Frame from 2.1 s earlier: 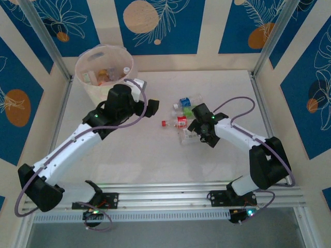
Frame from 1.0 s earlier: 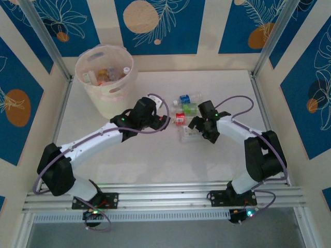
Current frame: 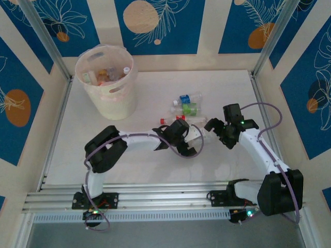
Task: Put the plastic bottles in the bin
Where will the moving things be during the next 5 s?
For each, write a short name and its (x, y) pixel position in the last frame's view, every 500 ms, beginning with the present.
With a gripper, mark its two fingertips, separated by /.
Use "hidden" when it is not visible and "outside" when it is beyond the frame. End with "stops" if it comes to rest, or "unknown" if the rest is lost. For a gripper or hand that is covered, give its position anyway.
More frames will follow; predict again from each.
clear bottle with white label: (202, 137) (203, 138) (203, 139) (205, 138) (208, 137) (209, 137) (209, 135) (208, 131) (200, 117) (191, 116) (185, 114)
robot's left gripper: (187, 134)/(195, 150) (195, 142)/(200, 157) (195, 142)/(201, 158) (194, 138)/(200, 153) (198, 138)/(204, 153) (198, 138)/(204, 153) (189, 125)/(199, 141) (163, 104)/(180, 111) (174, 88)/(187, 94) (182, 96)/(192, 102) (183, 99)/(190, 104)
robot's right gripper: (209, 129)/(223, 141) (210, 132)/(224, 144) (207, 135)/(221, 147) (205, 131)/(219, 144) (207, 131)/(220, 145) (204, 131)/(217, 143) (203, 132)/(215, 141) (202, 125)/(216, 130) (188, 119)/(202, 116) (178, 121)/(192, 114) (174, 121)/(188, 114)

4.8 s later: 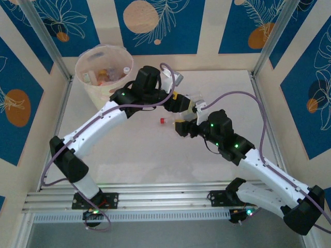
clear bottle with white label: (186, 115) (183, 112) (180, 108) (161, 86) (120, 58) (92, 53) hidden hidden hidden hidden hidden
robot's left gripper: (181, 98)/(191, 104) (184, 100)/(189, 103) (184, 98)/(186, 99) (162, 75)/(166, 77) (106, 32)/(112, 32) (82, 40)/(89, 39) (78, 60)/(84, 58) (78, 61)/(84, 59) (78, 61)/(84, 59) (84, 60)/(90, 59) (83, 67)/(97, 65)
robot's right gripper: (176, 120)/(189, 114) (174, 121)/(187, 114) (172, 119)/(188, 110) (174, 109)/(192, 100) (179, 111)/(197, 105) (180, 112)/(199, 107) stops

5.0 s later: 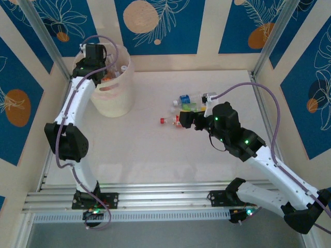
bottle with blue label: (188, 99) (188, 99) (188, 99) (188, 99) (188, 99) (188, 99) (188, 99) (188, 87) (195, 100) (196, 124) (198, 142)
bottle with green label: (187, 110) (187, 110) (187, 110) (187, 110) (187, 110) (187, 110) (189, 115) stops
cola bottle with red label: (184, 120) (184, 120) (184, 120) (184, 120) (184, 120) (184, 120) (185, 128) (186, 135) (186, 141) (186, 144) (186, 145)
robot's left gripper: (83, 68)/(97, 65) (81, 55)/(101, 52) (112, 72)/(134, 74) (147, 98)/(165, 104) (147, 99)/(164, 105) (146, 99)/(164, 105) (146, 99)/(164, 105) (148, 102)/(166, 108) (151, 106)/(167, 114) (150, 106)/(167, 113) (148, 105)/(165, 112)
robot's right gripper: (182, 112)/(201, 109) (182, 112)/(201, 110) (196, 111)/(214, 119) (194, 101)/(210, 108) (189, 95)/(204, 104) (186, 92)/(198, 101) (186, 94)/(193, 100) (185, 82)/(192, 88) (192, 95)/(200, 100) (195, 133)/(204, 137) (195, 134)/(205, 137)

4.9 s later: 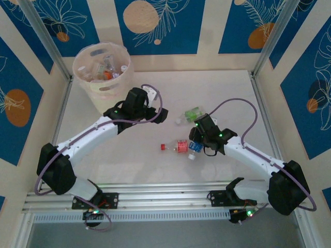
bottle with blue label: (198, 143) (198, 142) (198, 139) (195, 122) (188, 111) (182, 104) (180, 103) (155, 80) (111, 54) (103, 55) (105, 63)
cola bottle with red label: (186, 146) (186, 141) (185, 137) (185, 133) (184, 130) stops
robot's left gripper: (148, 104)/(165, 112) (148, 105)/(165, 112) (150, 106)/(166, 113) (159, 119)/(171, 123) (168, 125)/(177, 130) (172, 120)/(177, 122) (174, 119)/(176, 120) (153, 104)/(156, 105) (100, 70)/(104, 70) (89, 74)/(93, 74) (84, 76)/(96, 75)
robot's right gripper: (194, 134)/(204, 137) (195, 134)/(205, 137) (194, 131)/(205, 134) (192, 113)/(202, 118) (184, 96)/(192, 101) (180, 95)/(188, 101) (176, 93)/(189, 101) (178, 74)/(193, 82) (189, 83)/(204, 91) (192, 87)/(208, 96) (193, 88)/(208, 96)

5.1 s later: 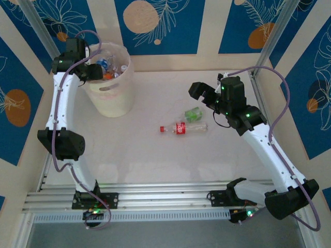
bottle with green label: (190, 116) (190, 116) (190, 116) (190, 116) (190, 116) (191, 116) (189, 110) (188, 103) (166, 68) hidden hidden
robot's left gripper: (85, 76)/(98, 74) (88, 72)/(101, 70) (121, 78)/(139, 82) (174, 95)/(187, 104) (188, 101)/(200, 112) (189, 108)/(199, 118) (184, 110)/(192, 119) (184, 103)/(190, 109) (173, 65)/(181, 72) (95, 43)/(107, 46) (84, 53)/(96, 54)
robot's right gripper: (192, 88)/(208, 96) (194, 92)/(210, 100) (203, 113)/(220, 123) (218, 119)/(234, 132) (221, 119)/(236, 132) (221, 120)/(236, 133) (220, 119)/(235, 133) (220, 119)/(235, 132) (214, 122)/(229, 134) (206, 116)/(222, 125) (197, 107)/(214, 114)

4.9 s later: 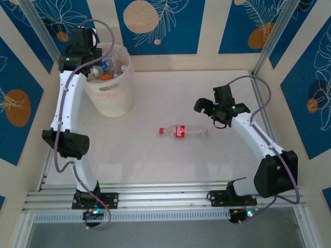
robot's left gripper: (83, 53)/(95, 54) (85, 60)/(98, 62) (78, 62)/(92, 64) (80, 61)/(98, 61) (85, 62)/(98, 61) (95, 70)/(106, 69) (86, 61)/(100, 59) (121, 94)/(136, 97) (142, 131)/(157, 129) (161, 137)/(174, 131) (164, 130)/(175, 124)
robot's right gripper: (198, 107)/(215, 114) (195, 107)/(212, 113) (195, 105)/(212, 112) (195, 105)/(212, 112) (195, 105)/(212, 112) (194, 106)/(211, 112) (190, 106)/(207, 111) (185, 109)/(202, 113) (191, 117)/(207, 123) (191, 123)/(207, 129) (191, 122)/(206, 129)

